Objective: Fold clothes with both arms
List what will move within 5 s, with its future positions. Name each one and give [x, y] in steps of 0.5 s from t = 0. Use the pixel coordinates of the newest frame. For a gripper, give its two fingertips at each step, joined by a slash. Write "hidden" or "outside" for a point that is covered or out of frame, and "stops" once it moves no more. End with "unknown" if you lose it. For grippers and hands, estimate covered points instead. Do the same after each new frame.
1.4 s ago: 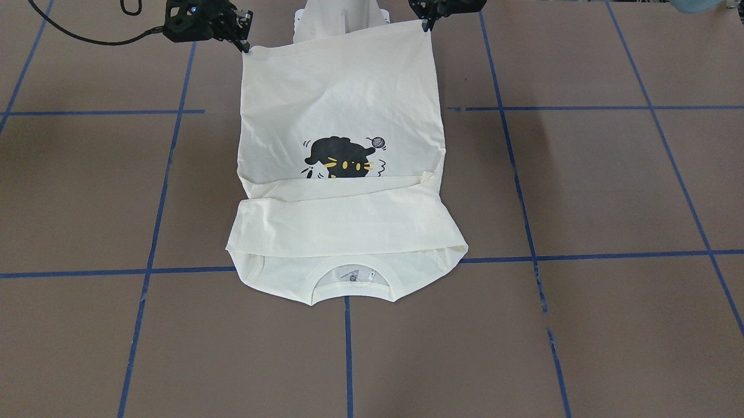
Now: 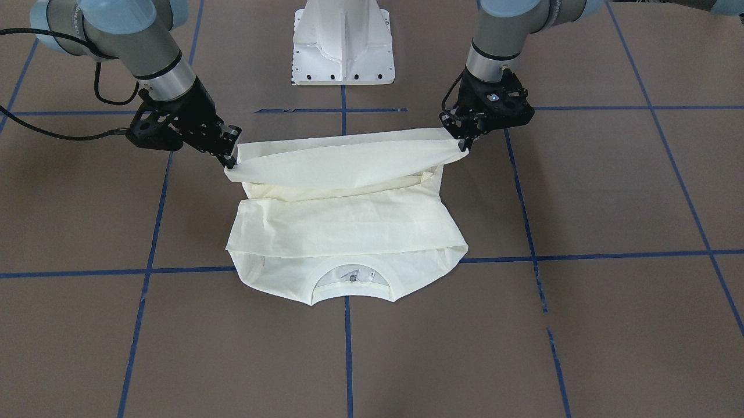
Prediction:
white printed T-shirt: [348, 212] [348, 219] [348, 223] stops
robot's left gripper: [463, 148]/[462, 148] [464, 185]/[463, 185] [478, 225]/[477, 225] [476, 244]/[475, 244] [475, 251]/[473, 251] [480, 256]/[478, 256] [477, 258]/[475, 258] [477, 258]/[473, 259] [492, 251]/[461, 260] [498, 240]/[457, 251] [497, 236]/[456, 247]
robot's right gripper: [232, 166]/[230, 166] [225, 215]/[224, 215] [227, 247]/[226, 247] [230, 255]/[229, 255] [228, 257]/[227, 257] [224, 260]/[223, 260] [227, 262]/[226, 261] [231, 262]/[224, 260] [252, 249]/[212, 238] [258, 184]/[220, 178] [260, 167]/[226, 162]

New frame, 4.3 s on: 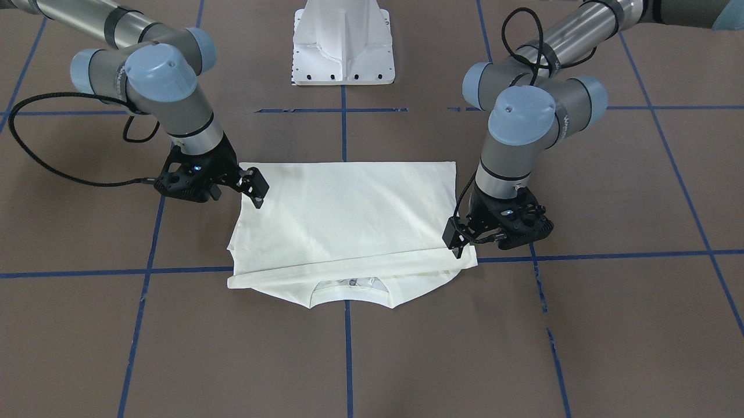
white printed T-shirt: [349, 229] [349, 229] [349, 229] [347, 227] [333, 208] [302, 166] [294, 154] stops
robot's left gripper: [498, 243]/[458, 255] [497, 236]/[456, 248] [497, 236]/[456, 247] [497, 235]/[456, 247] [496, 235]/[456, 247] [493, 232]/[454, 245] [482, 220]/[442, 231] [434, 172]/[404, 184] [421, 151]/[398, 165] [420, 143]/[400, 156] [415, 141]/[399, 151]
robot's right gripper: [258, 208]/[220, 201] [258, 169]/[222, 163] [259, 169]/[229, 165] [249, 167]/[244, 167] [238, 136]/[237, 136] [243, 69]/[242, 69] [258, 55]/[236, 55] [266, 65]/[232, 66] [268, 73]/[233, 75] stops

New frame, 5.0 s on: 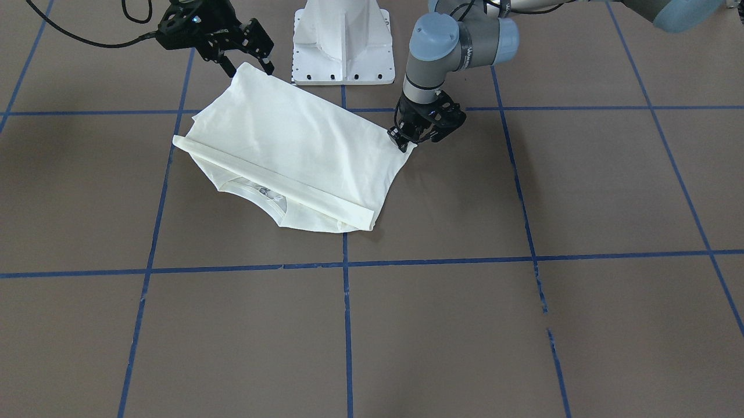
white printed T-shirt: [294, 154] [297, 157] [316, 168] [337, 186] [348, 208] [356, 223] stops
robot's left gripper: [415, 141]/[399, 152] [408, 147]/[408, 148] [433, 181]/[433, 181] [446, 241]/[445, 241] [427, 292]/[427, 293] [428, 312]/[427, 313] [446, 304]/[417, 318] [481, 258]/[442, 270] [494, 207]/[453, 215] [491, 189]/[450, 195] [489, 186]/[448, 192]
robot's right gripper: [271, 74]/[236, 77] [269, 75]/[235, 77] [268, 76]/[233, 78] [268, 82]/[233, 83] [267, 87]/[232, 88] [267, 90]/[233, 90] [275, 101]/[240, 101] [293, 129]/[255, 130] [316, 149]/[276, 151] [317, 148]/[279, 151] [312, 140]/[275, 143]

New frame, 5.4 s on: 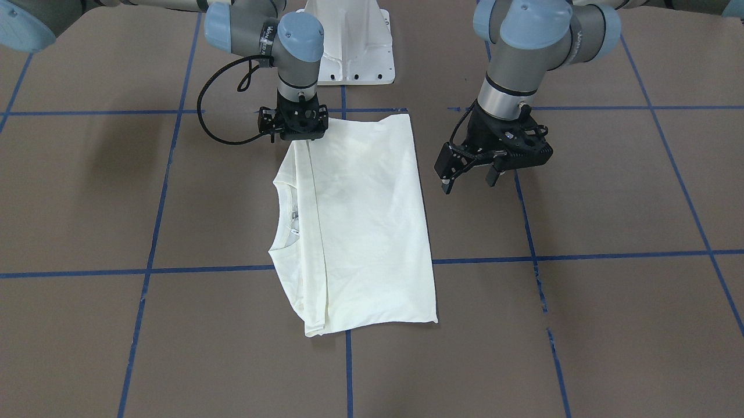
robot's left gripper: [488, 185]/[447, 191] [487, 184]/[446, 190] [482, 181]/[442, 187] [472, 176]/[433, 183] [471, 176]/[432, 182] [459, 164]/[425, 172] [423, 130]/[398, 144] [415, 121]/[392, 136] [410, 120]/[393, 132] [404, 120]/[394, 128] [399, 124]/[399, 124]
robot's right gripper: [310, 138]/[274, 141] [305, 140]/[268, 142] [293, 144]/[256, 145] [272, 149]/[233, 149] [286, 160]/[244, 163] [306, 151]/[264, 156] [310, 142]/[267, 146] stops

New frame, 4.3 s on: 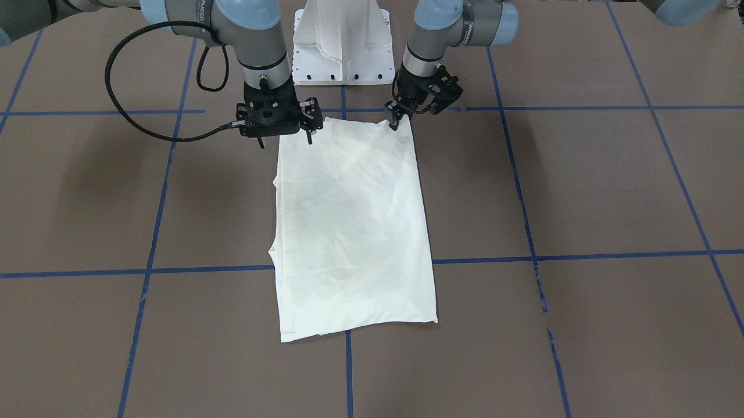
white printed T-shirt: [352, 225] [352, 225] [352, 224] [352, 223] [352, 222] [352, 222] [352, 222] [352, 221] [353, 220] [353, 220] [352, 204]
robot's left gripper: [406, 120]/[392, 129] [401, 123]/[397, 126] [399, 119]/[398, 120] [396, 111]/[395, 112] [394, 110]/[394, 111] [392, 109]/[391, 110] [390, 108]/[389, 109] [390, 107]/[389, 107] stops
robot's right gripper: [308, 142]/[265, 146] [308, 142]/[265, 146] [313, 139]/[270, 140] [326, 127]/[290, 121] [323, 130]/[290, 120] [321, 132]/[288, 121] [320, 133]/[287, 122] [319, 134]/[291, 125] [311, 134]/[300, 130] [307, 133]/[306, 132] [311, 121]/[310, 121]

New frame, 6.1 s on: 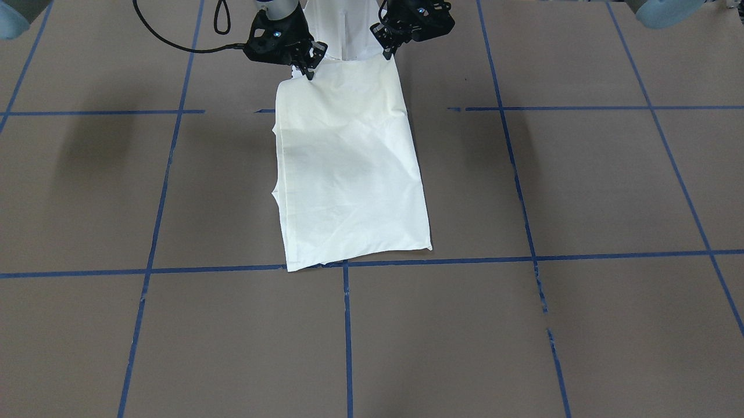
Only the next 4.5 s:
white printed T-shirt: [348, 164] [350, 179] [351, 194] [353, 209] [352, 218] stops
robot's left gripper: [388, 58]/[387, 59] [396, 87]/[395, 87] [404, 146]/[403, 146] [409, 209]/[408, 210] [424, 255]/[414, 259] [451, 262]/[413, 274] [444, 235]/[408, 239] [414, 211]/[379, 210] [404, 210]/[371, 207] [401, 197]/[369, 193]
robot's right gripper: [310, 79]/[309, 79] [304, 119]/[303, 119] [311, 169]/[309, 169] [314, 220]/[313, 219] [302, 250]/[287, 245] [306, 258]/[264, 246] [284, 264]/[240, 253] [253, 263]/[205, 254] [245, 264]/[197, 254] [243, 264]/[195, 254]

